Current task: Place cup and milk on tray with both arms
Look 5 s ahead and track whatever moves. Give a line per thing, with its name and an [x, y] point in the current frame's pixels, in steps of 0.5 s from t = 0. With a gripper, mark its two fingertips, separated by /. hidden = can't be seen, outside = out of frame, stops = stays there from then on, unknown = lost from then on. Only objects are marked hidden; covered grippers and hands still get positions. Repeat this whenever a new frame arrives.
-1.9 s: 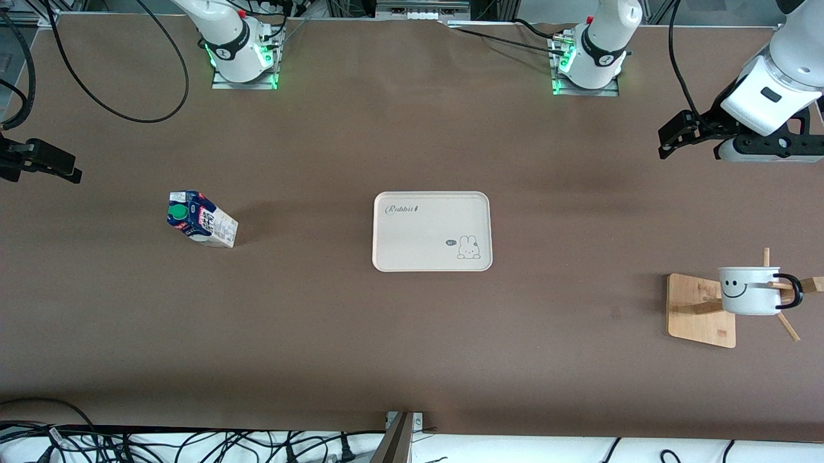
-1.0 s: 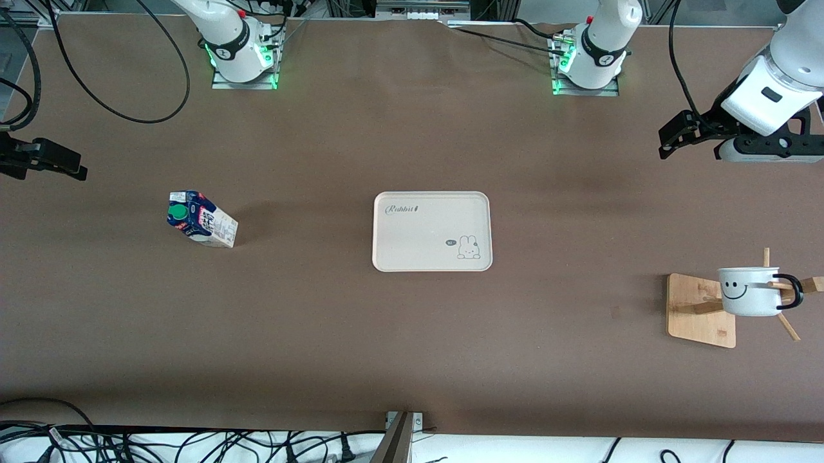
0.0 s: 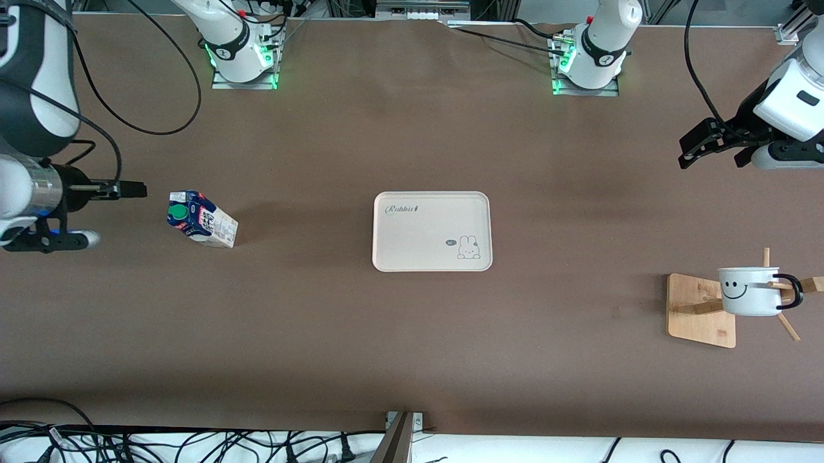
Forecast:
robot's left gripper: [682, 165]/[733, 164] [677, 167]/[728, 167] [649, 163]/[704, 164] [684, 179]/[733, 176] [677, 208]/[721, 204] [659, 202]/[702, 199] [677, 221]/[721, 221] [688, 250]/[731, 249] [695, 265]/[741, 265] [691, 277]/[736, 277] [694, 286]/[739, 285]
robot's right gripper: [97, 192]/[143, 191] [126, 209]/[169, 203] [133, 216]/[168, 213] [157, 226]/[192, 225] [163, 228]/[197, 228] [163, 221]/[197, 221] [163, 216]/[198, 216] [167, 213]/[201, 213] [165, 212]/[199, 212] [168, 210]/[200, 210] [180, 209]/[193, 210]

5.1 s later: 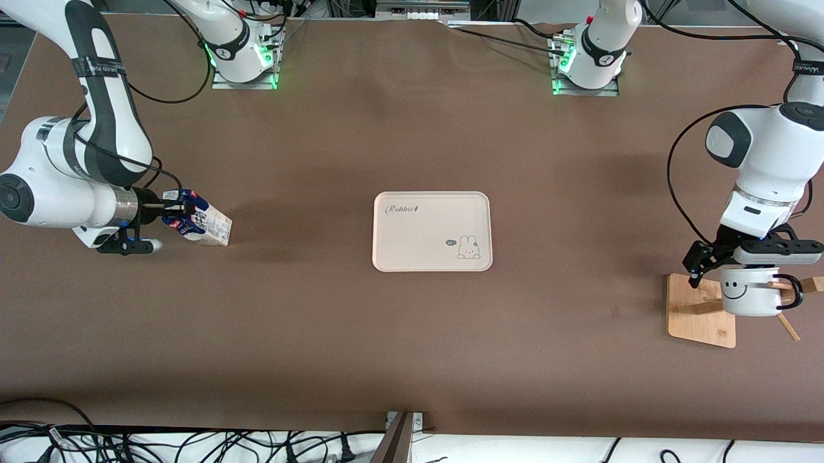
blue and white milk carton: [197, 219] [194, 218] [195, 213] [247, 206] [299, 198] [334, 196] [357, 197] [385, 200] [395, 216] [402, 219] [402, 221]
white smiley mug: [753, 291] [753, 292] [754, 295] [748, 297] [742, 299] [715, 290] [673, 275] [643, 249] [620, 235] [611, 228] [610, 227]
robot's left gripper: [694, 286]/[738, 285] [698, 289]/[730, 289] [711, 293]/[723, 293] [719, 294]/[724, 294] [711, 295]/[716, 295] [673, 289]/[678, 289] [634, 269]/[638, 270] [617, 233]/[621, 234] [593, 212]/[598, 214] [591, 205]/[595, 207] [591, 206]/[595, 208]
robot's right gripper: [181, 209]/[192, 210] [180, 209]/[188, 209] [177, 200]/[186, 199] [220, 197]/[230, 196] [288, 178]/[298, 176] [330, 168]/[340, 167] [347, 177]/[357, 175] [377, 180]/[387, 178] [384, 206]/[393, 204] [394, 204]/[403, 203] [397, 211]/[407, 210]

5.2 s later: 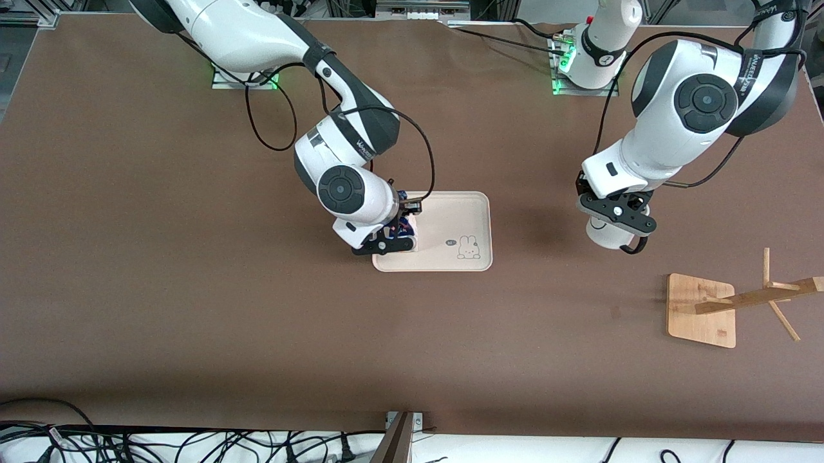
white smiley mug: [610, 228] [603, 227] [562, 219] [520, 210] [491, 201] [477, 194] [471, 199] [475, 211] [478, 216] [479, 217] [474, 211]
robot's left gripper: [591, 206]/[595, 208] [586, 206]/[590, 208] [563, 203]/[567, 205] [498, 191]/[502, 193] [470, 188]/[473, 191] [459, 170]/[462, 173] [458, 185]/[461, 188] [461, 197]/[463, 199] [465, 202]/[468, 204] [471, 209]/[474, 210] [452, 205]/[456, 205]
robot's right gripper: [394, 214]/[404, 213] [387, 215]/[407, 213] [316, 168]/[363, 162] [152, 121]/[208, 124] [169, 172]/[222, 177] [174, 192]/[225, 198] [138, 216]/[188, 219] [86, 220]/[136, 222] [78, 213]/[126, 217] [39, 184]/[92, 192] [46, 182]/[98, 190]

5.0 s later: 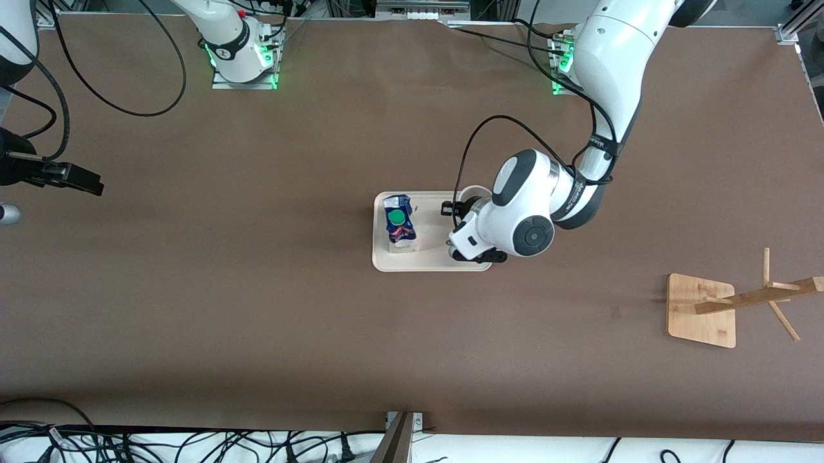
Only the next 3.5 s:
robot's left gripper: [452, 205]/[456, 205] [443, 221]/[446, 220] [447, 228]/[450, 227] [439, 232]/[456, 224] [469, 233]/[501, 219] [576, 237]/[613, 223] [667, 193]/[717, 186] [671, 179]/[723, 172]
robot's right gripper: [46, 182]/[98, 190] [53, 178]/[103, 187] [63, 179]/[112, 187] stops

